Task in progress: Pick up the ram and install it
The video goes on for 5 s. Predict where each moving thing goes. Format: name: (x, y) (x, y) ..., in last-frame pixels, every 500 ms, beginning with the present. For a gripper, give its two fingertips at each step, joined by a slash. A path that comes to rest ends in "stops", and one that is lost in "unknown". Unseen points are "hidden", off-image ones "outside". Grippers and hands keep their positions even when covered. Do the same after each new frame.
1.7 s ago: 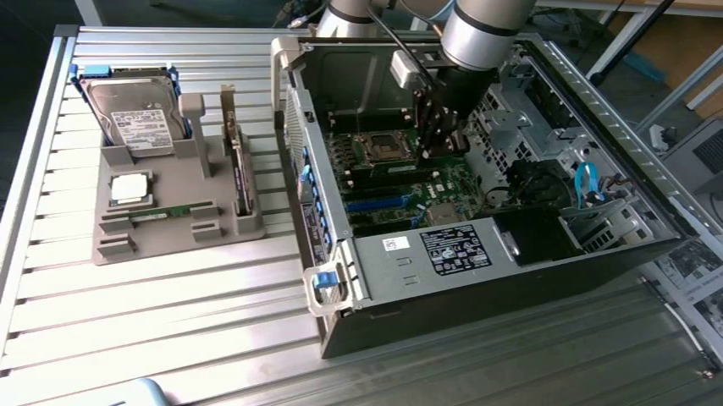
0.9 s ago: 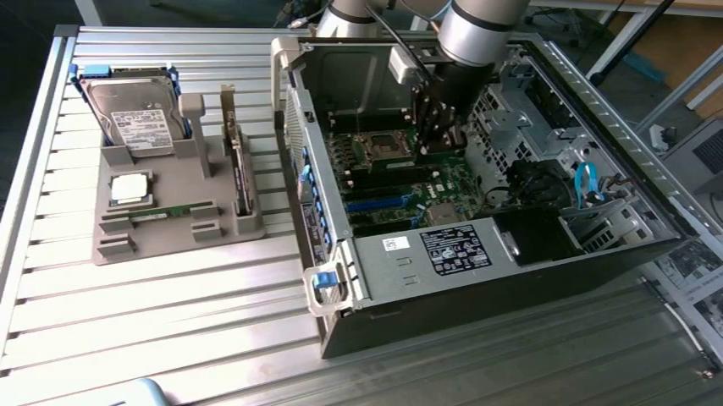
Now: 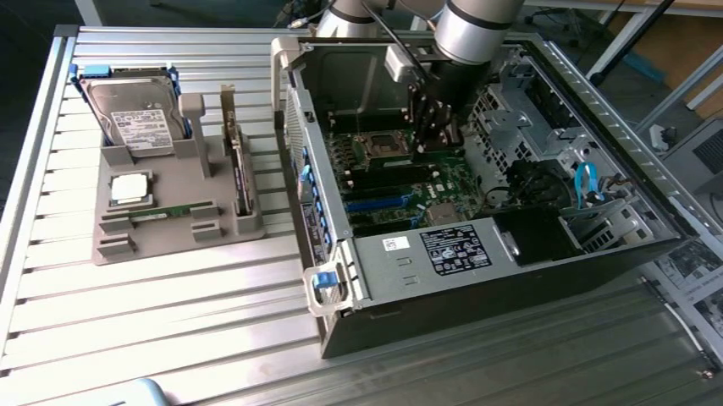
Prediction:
gripper: (415, 156)/(415, 157) (410, 156)/(410, 157) (404, 157)/(404, 158) (402, 157)/(403, 158) (401, 158)/(402, 159) (401, 160)/(401, 161) (401, 161)/(402, 162) stops

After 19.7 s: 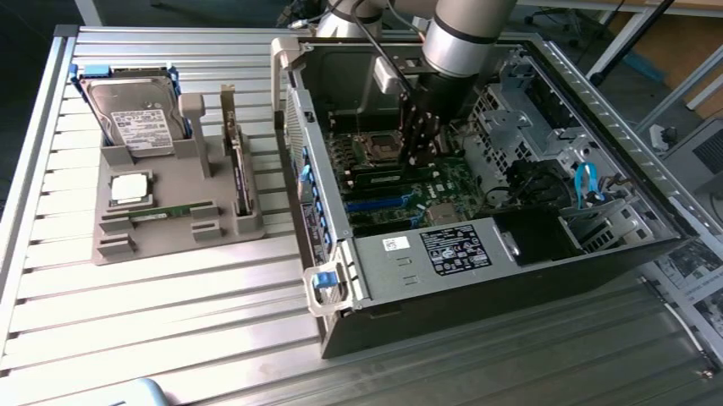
gripper: (404, 162)/(408, 170) (405, 162)/(408, 170) (405, 161)/(409, 169) (406, 159)/(410, 167) (406, 157)/(410, 165) (408, 159)/(408, 159) (409, 157)/(409, 158) (409, 156)/(410, 156) stops

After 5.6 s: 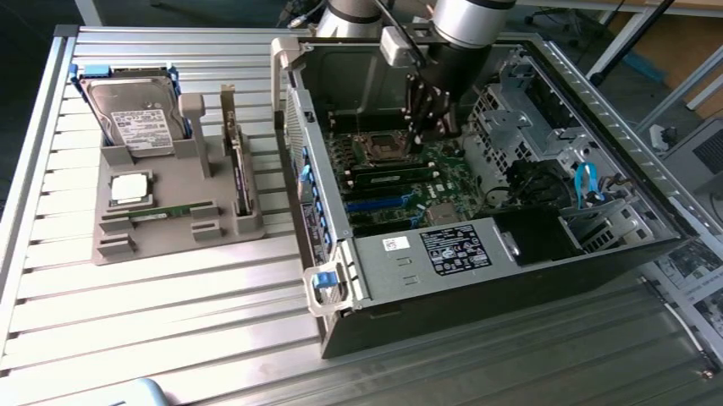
gripper: (412, 149)/(412, 149) (414, 145)/(414, 145) (416, 141)/(416, 141) (416, 141)/(416, 141) (417, 141)/(417, 141) (425, 141)/(425, 141) (426, 141)/(426, 141) (430, 140)/(430, 141) (434, 140)/(434, 140) stops

